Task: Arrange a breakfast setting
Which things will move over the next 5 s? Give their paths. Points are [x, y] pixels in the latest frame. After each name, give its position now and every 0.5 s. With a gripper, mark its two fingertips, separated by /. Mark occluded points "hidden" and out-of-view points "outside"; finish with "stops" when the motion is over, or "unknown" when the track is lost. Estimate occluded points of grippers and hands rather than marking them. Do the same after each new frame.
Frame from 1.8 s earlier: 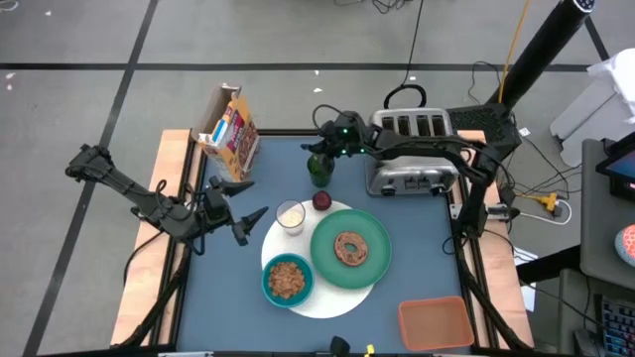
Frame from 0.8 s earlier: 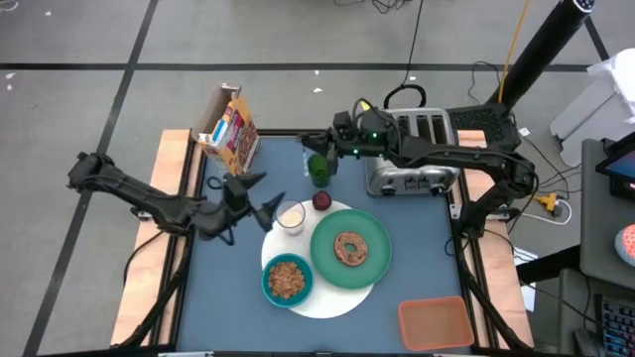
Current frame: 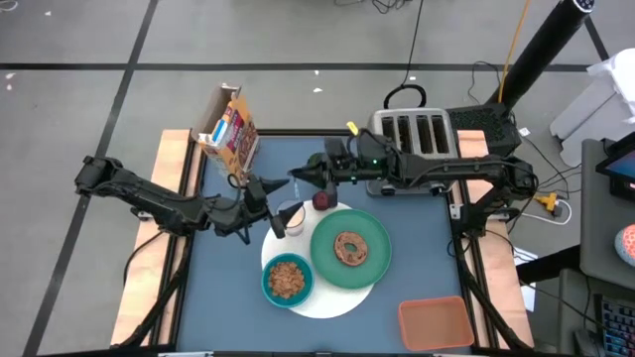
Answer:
metal spoon with light blue handle: [296, 185] [295, 188] [295, 189] [295, 189] [292, 189] [273, 204] [254, 225] [254, 251] [256, 259] stops
robot's left gripper: [290, 181]/[303, 202] [295, 188]/[301, 200] [297, 193]/[300, 198] [298, 195]/[299, 197] [297, 195]/[298, 196] [273, 207]/[273, 208] [255, 242]/[256, 243] [255, 267]/[256, 267] [254, 276]/[255, 276] stops
robot's right gripper: [294, 173]/[294, 172] [293, 178]/[293, 177] [293, 178]/[293, 177] [293, 178]/[293, 178] [293, 183]/[293, 175] [309, 199]/[307, 190] stops

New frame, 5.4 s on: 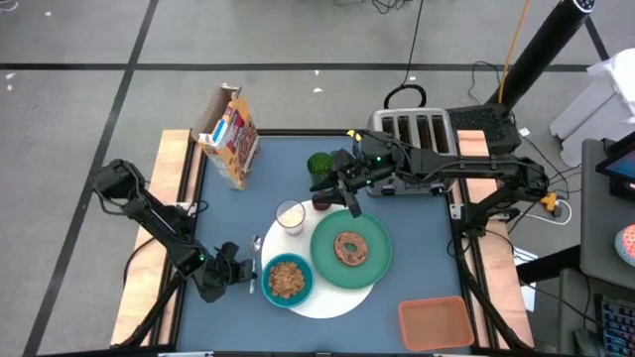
robot's left gripper: [253, 276]/[255, 275] [252, 276]/[255, 276] [253, 277]/[256, 277] [252, 281]/[257, 280] [247, 285]/[251, 285] [264, 231]/[264, 235] [237, 176]/[237, 184] [223, 172]/[225, 181] [232, 181]/[235, 190] [233, 175]/[237, 184] [236, 172]/[241, 181]
robot's right gripper: [312, 200]/[310, 190] [312, 200]/[310, 190] [312, 200]/[310, 190] [312, 200]/[310, 190] [333, 193]/[331, 183] [384, 187]/[379, 176] [420, 183]/[413, 170] [418, 194]/[412, 181] [414, 207]/[408, 195] [409, 211]/[404, 199] [401, 214]/[397, 203]

